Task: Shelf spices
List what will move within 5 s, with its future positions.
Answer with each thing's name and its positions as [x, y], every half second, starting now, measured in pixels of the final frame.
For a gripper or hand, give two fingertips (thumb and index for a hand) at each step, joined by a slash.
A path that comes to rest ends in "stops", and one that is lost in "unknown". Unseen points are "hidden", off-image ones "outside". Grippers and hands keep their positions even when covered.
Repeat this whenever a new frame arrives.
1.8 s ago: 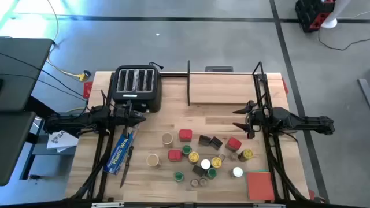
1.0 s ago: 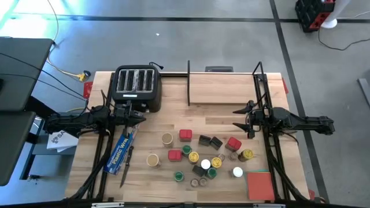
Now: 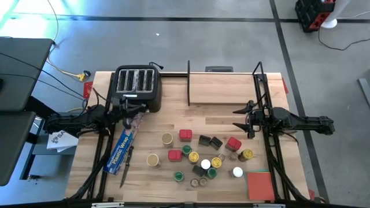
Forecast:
red spice tin: [186, 136] [186, 136] [186, 136] [186, 136] [186, 135] [188, 133] [199, 113] [214, 80] [212, 79] [209, 78] [207, 77]
robot's left gripper: [143, 105]/[143, 105] [153, 107]/[153, 107] [180, 115]/[181, 119] [185, 129]/[184, 138] [185, 128]/[184, 138] [188, 127]/[187, 135] [204, 110]/[203, 118] [213, 72]/[214, 81] [209, 72]/[209, 79] [208, 73]/[208, 82] [209, 69]/[209, 78]

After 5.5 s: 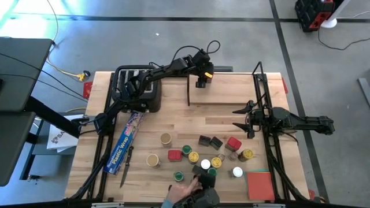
human hand: [201, 187]/[197, 177] [202, 194]/[200, 186] [205, 206]/[203, 198] outside outside outside outside outside outside outside outside
robot's left gripper: [209, 68]/[208, 77] [208, 67]/[207, 76] [218, 77]/[217, 88] [217, 112]/[212, 121] [230, 140]/[226, 150] [228, 148]/[224, 157] [215, 129]/[214, 137] [210, 124]/[211, 131] [192, 115]/[194, 122] [181, 113]/[184, 119] [181, 111]/[184, 117]
robot's right gripper: [232, 123]/[232, 113] [232, 123]/[232, 113] [232, 123]/[232, 113] [232, 123]/[232, 112] [232, 123]/[232, 113] [232, 123]/[232, 113] [233, 123]/[233, 112] [253, 125]/[246, 113] [231, 145]/[230, 137] [236, 165]/[233, 159] [233, 148]/[235, 139]

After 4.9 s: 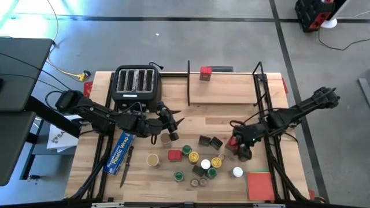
red spice tin: [234, 144] [234, 144] [234, 144] [234, 144] hidden hidden [209, 86] [206, 84] [206, 85] [206, 85] [205, 82]
robot's right gripper: [234, 153]/[235, 144] [235, 146]/[238, 137] [232, 143]/[235, 133] [231, 148]/[234, 138] [231, 144]/[233, 137] [214, 107]/[215, 99] [206, 92]/[207, 86] [205, 87]/[207, 76] [208, 91]/[209, 83] [207, 96]/[208, 92] [205, 90]/[207, 86]

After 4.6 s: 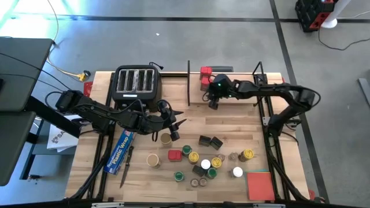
red spice tin: [175, 155] [175, 155] [175, 155] [175, 155] [175, 155] hidden hidden [179, 147] [189, 126] [203, 100] hidden
robot's left gripper: [184, 113]/[186, 119] [184, 113]/[187, 119] [184, 114]/[187, 120] [185, 141]/[185, 148] [176, 150]/[176, 160] [176, 148]/[176, 160] [175, 148]/[175, 158] [176, 147]/[176, 156] [188, 117]/[188, 126] [207, 91]/[207, 100] [205, 87]/[205, 96]
robot's right gripper: [206, 95]/[207, 91] [205, 89]/[206, 85] [206, 90]/[208, 86] [208, 108]/[209, 103] [209, 118]/[211, 113] [209, 118]/[211, 113] [209, 118]/[211, 113] [213, 117]/[215, 112] [222, 115]/[224, 111] [224, 114]/[226, 110] [225, 114]/[227, 109]

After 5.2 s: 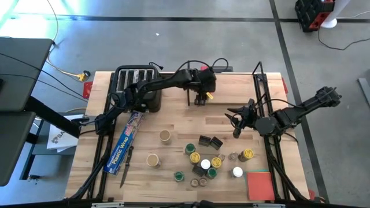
robot's left gripper: [206, 85]/[206, 95] [210, 85]/[208, 94] [199, 89]/[198, 94] [197, 92]/[197, 92] [201, 88]/[201, 88] [200, 83]/[200, 83] [190, 88]/[190, 88] [175, 98]/[175, 98] [172, 105]/[172, 105] [170, 109]/[170, 109] [170, 110]/[170, 110]
robot's right gripper: [225, 114]/[227, 109] [225, 114]/[227, 110] [225, 114]/[227, 110] [225, 114]/[227, 110] [225, 114]/[227, 110] [222, 107]/[225, 103] [219, 92]/[220, 90] [213, 92]/[213, 92] [211, 93]/[211, 93] [202, 103]/[202, 103] [198, 97]/[198, 97]

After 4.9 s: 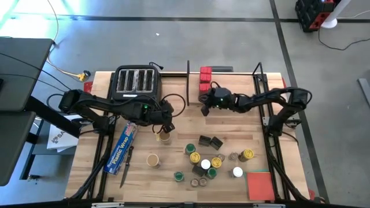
robot's left gripper: [170, 111]/[170, 111] [171, 110]/[171, 110] [171, 111]/[171, 111] [171, 111]/[171, 111] [173, 111]/[173, 111] [173, 111]/[173, 111] [173, 112]/[173, 112] [176, 115]/[176, 115] stops
robot's right gripper: [198, 98]/[198, 98] [197, 94]/[197, 94] [198, 91]/[198, 91] [203, 98]/[203, 98] [212, 94]/[212, 94] [211, 91]/[211, 91] [215, 91]/[215, 91] [214, 130]/[214, 130] [218, 151]/[216, 143] [213, 145]/[215, 135] [214, 145]/[217, 136]

